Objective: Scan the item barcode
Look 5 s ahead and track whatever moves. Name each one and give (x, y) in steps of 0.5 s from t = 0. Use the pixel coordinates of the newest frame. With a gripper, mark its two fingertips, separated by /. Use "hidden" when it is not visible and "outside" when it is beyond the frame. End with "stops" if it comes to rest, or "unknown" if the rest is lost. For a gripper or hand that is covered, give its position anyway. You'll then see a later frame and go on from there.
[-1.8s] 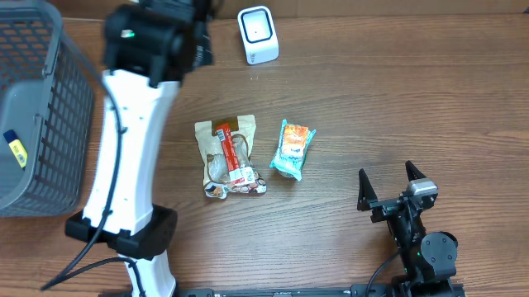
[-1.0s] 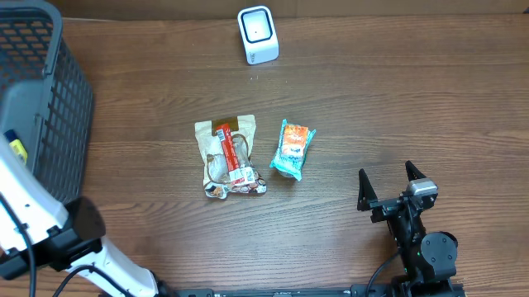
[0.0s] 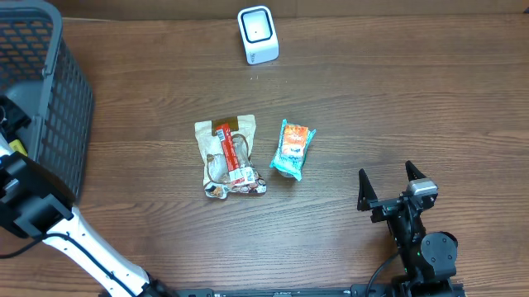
yellow highlighter: (16, 148) hidden (35, 144) (38, 136) (41, 129) hidden hidden (213, 111) (255, 145) hidden (262, 154)
beige snack pouch: (230, 157) (230, 157) (230, 157) (230, 157) (230, 157) (230, 157) (230, 157) (230, 157) (230, 157) (227, 157) (219, 159)
robot's left gripper: (3, 146)/(25, 129) (20, 153)/(40, 139) (30, 149)/(40, 142) (39, 144)/(40, 144) (33, 123)/(33, 123) (10, 68)/(10, 68) (147, 86)/(147, 86) (216, 109)/(217, 109) (253, 146)/(253, 146) (254, 159)/(255, 159) (240, 162)/(264, 159)

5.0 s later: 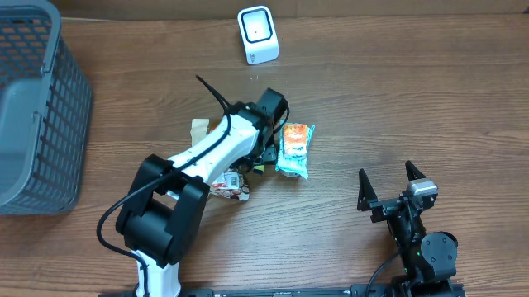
robot's left gripper: (240, 162)/(264, 159) (208, 103)/(249, 94) (154, 81)/(197, 68) stops

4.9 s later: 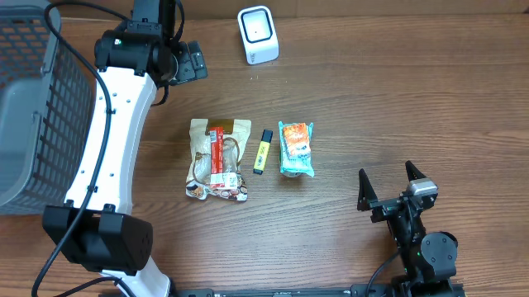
robot's right gripper: (362, 172)/(405, 163) (362, 172)/(405, 163) (362, 172)/(405, 163) (362, 172)/(405, 163) (362, 172)/(405, 163) (362, 172)/(405, 163) (363, 171)/(405, 163) (380, 171)/(425, 164) (367, 145)/(414, 139) (342, 137)/(371, 136) (333, 139)/(360, 140)

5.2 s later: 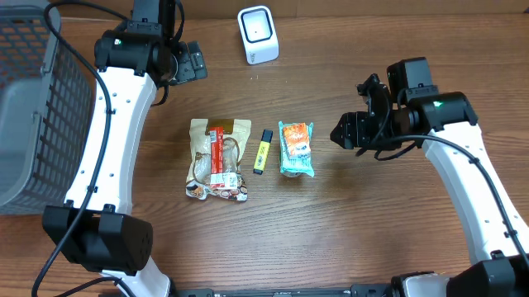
teal packet: (296, 149) (296, 149) (296, 149) (296, 149) (296, 149) (296, 149) (296, 149) (296, 149) (281, 150) stops
small orange packet: (297, 139) (297, 139) (297, 140) (309, 135) (341, 122) (343, 147) (339, 159) (323, 161) (304, 163) (305, 160) (310, 159)
green-lidded jar: (292, 159) (292, 159) (292, 159) (292, 159) (292, 159) (292, 159) (292, 159) (292, 159) (278, 160) stops
robot's right gripper: (333, 137)/(356, 138) (312, 136)/(327, 133) (298, 141)/(312, 138) (304, 144)/(304, 144) (349, 126)/(349, 126) (350, 158)/(350, 158) (347, 160)/(347, 160) (328, 163)/(328, 163) (304, 165)/(304, 165) (311, 162)/(311, 162) (316, 160)/(317, 160)

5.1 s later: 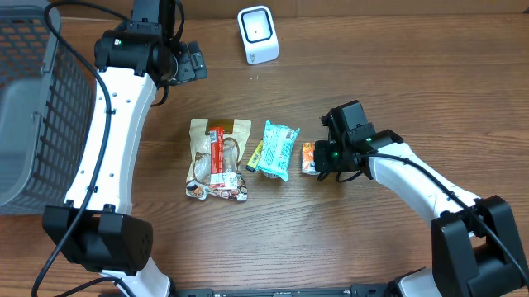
teal packet: (278, 150) (278, 150) (278, 150) (278, 150) (278, 150) (278, 150) (283, 149) (322, 140) (353, 154) (351, 167) (345, 171)
robot's right gripper: (317, 160)/(318, 160) (308, 162)/(330, 163) (319, 139)/(343, 142) (306, 131)/(329, 134) (284, 150)/(303, 150) (284, 149)/(297, 150) (288, 152)/(288, 152) (326, 135)/(326, 135) (366, 152)/(366, 152) (359, 164)/(359, 164) (340, 165)/(361, 166)

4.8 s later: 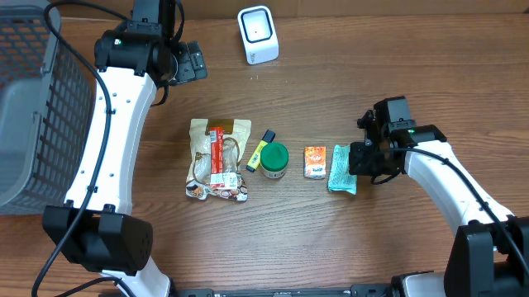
robot's right gripper: (352, 165)/(352, 165) (339, 165)/(366, 166) (328, 151)/(363, 153) (326, 151)/(361, 153) (326, 145)/(360, 148) (318, 134)/(347, 135) (297, 144)/(317, 144) (260, 159)/(298, 148) (260, 164)/(294, 155) (259, 160)/(287, 152) (261, 162)/(289, 155)

